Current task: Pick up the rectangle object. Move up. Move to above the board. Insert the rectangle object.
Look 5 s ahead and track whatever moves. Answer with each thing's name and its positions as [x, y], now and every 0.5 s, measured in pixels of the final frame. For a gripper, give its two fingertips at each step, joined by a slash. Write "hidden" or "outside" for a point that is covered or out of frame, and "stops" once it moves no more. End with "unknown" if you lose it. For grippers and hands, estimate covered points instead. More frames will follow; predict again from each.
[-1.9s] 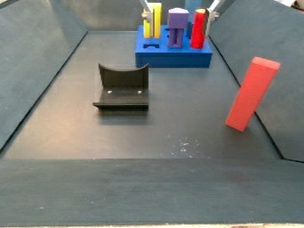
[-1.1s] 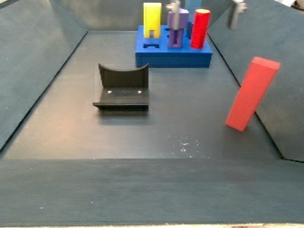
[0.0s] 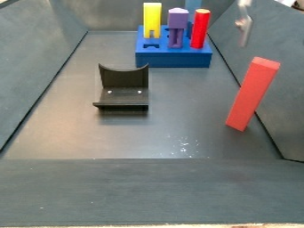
red rectangular block: [253, 94] [253, 94] [253, 94] [253, 94] [253, 94] [253, 94] [254, 95] [256, 95] [260, 90] [264, 85] [269, 73]
gripper: [244, 44]/[301, 46] [242, 54]/[297, 63] [234, 64]/[285, 77] [234, 68]/[284, 82] [234, 69]/[283, 84] [233, 75]/[281, 89] [240, 85]/[269, 94] [246, 89]/[267, 95] [249, 89]/[270, 95] [252, 80]/[274, 86] [258, 65]/[282, 72]

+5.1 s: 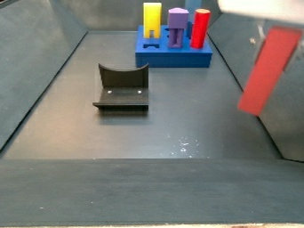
red rectangular block: [270, 70] [267, 48] [264, 26] [242, 16] [214, 6] hidden hidden hidden hidden [153, 1] [151, 3]
gripper: [257, 60]/[281, 67] [254, 29]/[278, 34] outside/[287, 4] outside outside outside outside outside outside outside outside

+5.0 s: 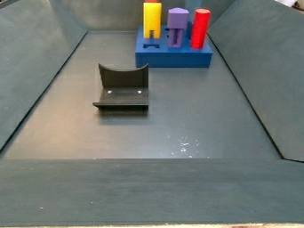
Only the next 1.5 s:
red rectangular block: [151, 3] [155, 6] [152, 7] [152, 13]
gripper: outside outside outside [147, 1]/[158, 1]

